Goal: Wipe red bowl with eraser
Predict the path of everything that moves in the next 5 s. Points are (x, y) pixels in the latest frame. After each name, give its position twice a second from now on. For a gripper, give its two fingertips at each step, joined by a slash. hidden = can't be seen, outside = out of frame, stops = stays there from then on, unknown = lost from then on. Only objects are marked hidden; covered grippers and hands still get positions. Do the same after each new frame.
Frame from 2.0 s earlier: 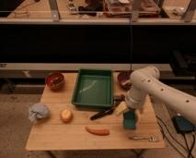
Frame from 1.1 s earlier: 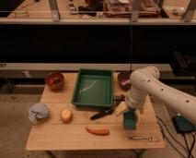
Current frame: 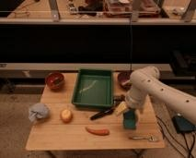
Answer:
robot's right gripper: (139, 112)/(118, 115) (131, 101)/(111, 106) (112, 82)/(92, 93) (95, 77)/(76, 91) (97, 75)/(79, 91) (82, 67)/(65, 84) (61, 60)/(46, 77) (59, 63)/(45, 77) (60, 65)/(46, 79) (61, 76)/(46, 90) (61, 75)/(46, 88)

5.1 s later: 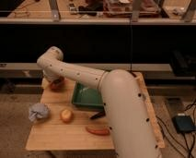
small dark eraser: (57, 81) (57, 81) hidden hidden (56, 82) hidden hidden hidden hidden (57, 77) (54, 78)
robot's right gripper: (60, 75)/(46, 88) (61, 77)/(47, 89) (63, 79)/(49, 90) (63, 80)/(51, 88) (58, 82)/(55, 84) (59, 79)/(58, 80) (64, 76)/(63, 76) (64, 76)/(63, 77) (61, 75)/(60, 76) (56, 74)/(55, 75) (54, 77)/(53, 77)

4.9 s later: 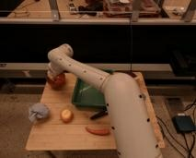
small dark eraser: (54, 78) hidden hidden (60, 80) (56, 79) (52, 79) (50, 79) (56, 81) (59, 81) (62, 78) (56, 77)
robot's right gripper: (54, 76)/(53, 76) (55, 80)/(54, 80) (59, 83)/(59, 84) (63, 80)/(62, 81) (63, 76)/(63, 77) (53, 75)/(52, 76) (50, 79)/(49, 80) (58, 82)/(57, 83) (63, 83)/(62, 84) (66, 79)/(65, 80) (59, 76)/(58, 77)

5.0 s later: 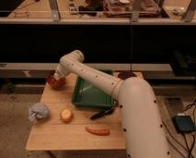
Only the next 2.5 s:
small dark eraser: (56, 77) (50, 78) (53, 81) (56, 80) (58, 79) (60, 79)
robot's right gripper: (59, 76)/(58, 77) (53, 78)/(52, 79) (56, 83)/(55, 83) (62, 84)/(61, 84) (64, 81)/(64, 82) (59, 78)/(59, 79)

